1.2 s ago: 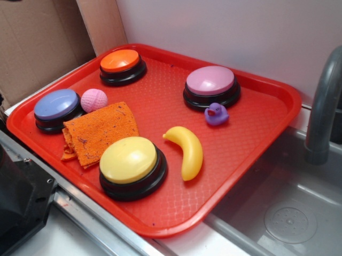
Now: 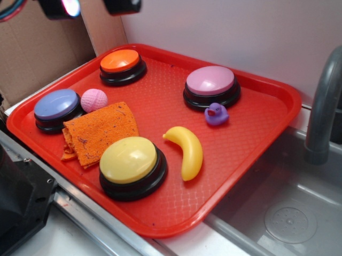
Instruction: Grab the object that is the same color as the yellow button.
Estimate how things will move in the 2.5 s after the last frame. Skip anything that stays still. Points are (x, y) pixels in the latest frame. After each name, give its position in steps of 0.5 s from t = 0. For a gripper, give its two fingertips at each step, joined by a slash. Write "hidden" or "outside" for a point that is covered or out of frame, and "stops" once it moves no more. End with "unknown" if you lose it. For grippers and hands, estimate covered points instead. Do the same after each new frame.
yellow toy banana: (189, 150) (188, 149) (188, 149) (187, 148) (183, 143) (177, 136)
yellow button with black base: (133, 168) (132, 168) (132, 168) (132, 168) (128, 166) (124, 163)
robot's right gripper: (84, 28)/(132, 23) (154, 85)/(203, 82) (167, 126)/(215, 128) (171, 145)/(215, 148) (179, 146)/(216, 148) (181, 141)/(208, 143)

